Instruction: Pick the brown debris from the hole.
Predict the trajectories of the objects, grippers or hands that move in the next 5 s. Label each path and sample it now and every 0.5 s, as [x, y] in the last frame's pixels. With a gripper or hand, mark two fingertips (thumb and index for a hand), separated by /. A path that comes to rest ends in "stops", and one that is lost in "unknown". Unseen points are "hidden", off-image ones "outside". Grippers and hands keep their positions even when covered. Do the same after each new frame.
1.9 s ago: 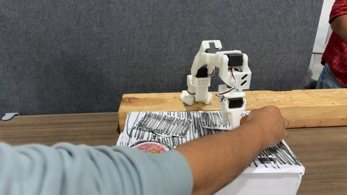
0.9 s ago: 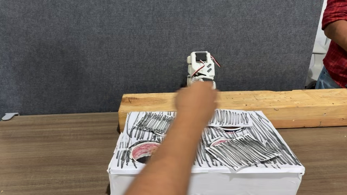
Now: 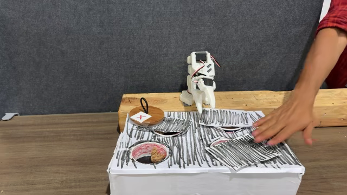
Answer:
large scribbled paper cover: [242, 152] [235, 147] stops
small scribbled paper cover: [226, 118] [226, 118] [232, 121] stops
white robot gripper: [213, 108]/[201, 113] [213, 108]/[201, 113] [213, 108]/[201, 113] [213, 108]/[201, 113] [213, 109]/[201, 114] [213, 109]/[201, 114] [219, 75]/[205, 91] [179, 70]/[182, 69] [151, 72]/[155, 72] [133, 80]/[142, 79] [135, 93]/[150, 89]
hand on the right: [310, 143]/[269, 144] [291, 123]/[247, 112] [304, 112]/[261, 107] outside outside outside outside outside outside outside outside

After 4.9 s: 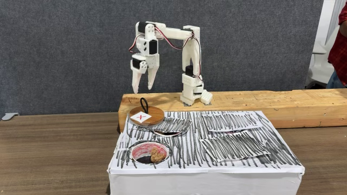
white robot gripper: [136, 93]/[150, 89] [134, 94]/[149, 89] [137, 101]/[151, 95] [140, 108]/[154, 100] [153, 110]/[163, 102] [162, 103]/[169, 97] [166, 102]/[171, 97] [170, 113]/[174, 107] [163, 118]/[168, 112] [151, 124]/[158, 118] [151, 136]/[159, 128]

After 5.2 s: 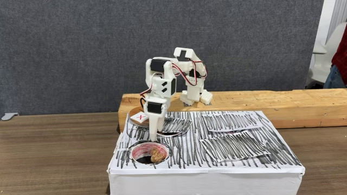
brown crumpled debris: [158, 155] [158, 155] [158, 155] [158, 155] [158, 155] [156, 156] [157, 156] [156, 156] [156, 156] [158, 127] [198, 128]
white robot gripper: [153, 141]/[160, 131] [159, 150]/[165, 138] [153, 149]/[159, 138] [146, 148]/[154, 139] [147, 158]/[157, 145] [147, 162]/[156, 150] [147, 163]/[157, 152] [154, 154]/[157, 152] [154, 154]/[157, 152] [159, 122]/[162, 120] [200, 123]/[199, 122]

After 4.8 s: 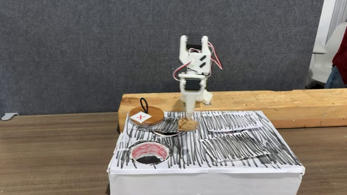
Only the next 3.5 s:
brown crumpled debris: [187, 125] [210, 132] [219, 138] [217, 140] stops
white robot gripper: [189, 120]/[190, 118] [212, 128]/[210, 125] [226, 135]/[220, 129] [194, 125]/[192, 118] [168, 76]/[171, 78] [182, 17]/[183, 30] [182, 28]/[182, 40] [182, 29]/[182, 42]

